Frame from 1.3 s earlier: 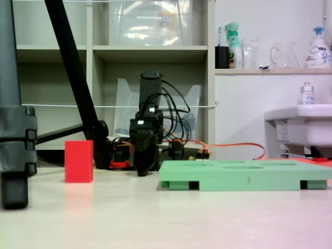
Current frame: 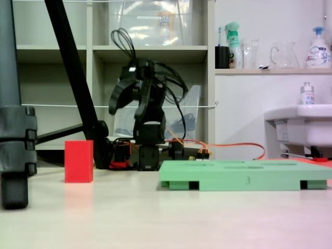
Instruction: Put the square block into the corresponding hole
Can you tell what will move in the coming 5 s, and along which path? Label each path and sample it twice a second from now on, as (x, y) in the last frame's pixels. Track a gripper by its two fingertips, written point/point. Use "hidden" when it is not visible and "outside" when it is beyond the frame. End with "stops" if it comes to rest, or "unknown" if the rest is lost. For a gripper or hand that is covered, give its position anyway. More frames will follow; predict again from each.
red square block: (79, 161) (79, 161) (79, 161) (81, 161) (83, 159) (138, 134) (183, 127) (210, 136) (232, 145) (232, 152) (231, 158)
gripper: (115, 115)/(131, 118) (76, 120)/(110, 125) (65, 154)/(100, 156) (64, 158)/(98, 160) (72, 162)/(93, 163) (114, 124)/(134, 125) (195, 133)/(214, 130) (222, 142)/(240, 138) (224, 145)/(242, 141) (221, 150)/(239, 147) (217, 160)/(246, 157)

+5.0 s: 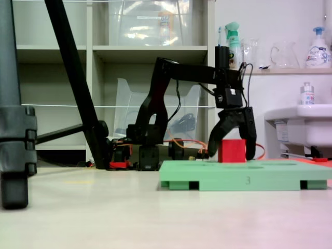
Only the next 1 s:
gripper: (217, 160)/(246, 157) (205, 96)/(231, 94) (142, 125)/(144, 145)

